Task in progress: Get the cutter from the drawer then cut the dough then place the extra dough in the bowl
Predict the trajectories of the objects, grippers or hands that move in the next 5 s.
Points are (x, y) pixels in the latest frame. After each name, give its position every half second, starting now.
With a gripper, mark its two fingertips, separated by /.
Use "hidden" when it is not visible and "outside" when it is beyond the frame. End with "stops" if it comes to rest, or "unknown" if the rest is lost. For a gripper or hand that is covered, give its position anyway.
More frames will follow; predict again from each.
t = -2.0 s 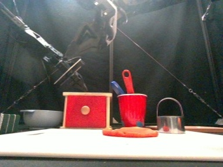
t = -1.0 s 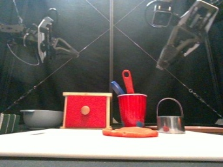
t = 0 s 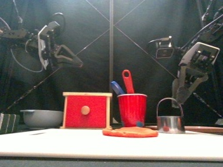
round metal cutter with handle: (170, 119) (170, 119) (162, 112) (140, 96) (133, 101) (129, 109) (130, 111) stops
right gripper: (179, 106)/(174, 107) (176, 108)/(173, 109) (168, 102)/(166, 101) (148, 86)/(146, 85) (141, 89)/(139, 88) (138, 95)/(135, 94) (138, 97)/(136, 96) (140, 97)/(136, 98) (143, 96)/(136, 100) (144, 94)/(136, 101) (139, 84)/(135, 84)

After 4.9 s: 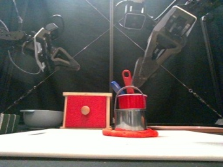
left gripper: (80, 67)/(78, 69) (77, 54)/(79, 61) (81, 52)/(85, 61) (94, 62)/(98, 70) (104, 75)/(108, 82) (110, 82)/(112, 89) (115, 88)/(116, 94) (118, 92)/(118, 98) (120, 96)/(120, 101) (121, 100)/(122, 104) (121, 103)/(122, 106)
right gripper: (137, 88)/(133, 86) (147, 69)/(140, 79) (152, 64)/(146, 81) (157, 82)/(153, 97) (150, 86)/(149, 96) (145, 85)/(146, 95) (140, 84)/(143, 94) (139, 89)/(141, 96) (138, 95)/(140, 100) (138, 98)/(139, 102) (137, 101)/(138, 104)

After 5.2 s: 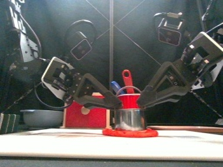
round metal cutter with handle: (131, 113) (131, 114) (131, 114) (130, 115) (130, 116) stops
left gripper: (122, 104)/(122, 107) (122, 105)/(123, 107) (123, 106)/(123, 108) (123, 107)/(123, 109) (123, 108)/(124, 110) (124, 109)/(124, 111) (124, 111)/(124, 113) (124, 111)/(124, 113) (124, 111)/(124, 113) (124, 110)/(124, 112) (117, 109)/(118, 108)
right gripper: (137, 103)/(138, 105) (137, 105)/(138, 107) (137, 106)/(138, 108) (136, 108)/(138, 109) (136, 109)/(138, 111) (136, 111)/(137, 112) (136, 112)/(137, 113) (136, 112)/(137, 113) (135, 112)/(137, 113) (132, 112)/(134, 113) (130, 110)/(133, 111)

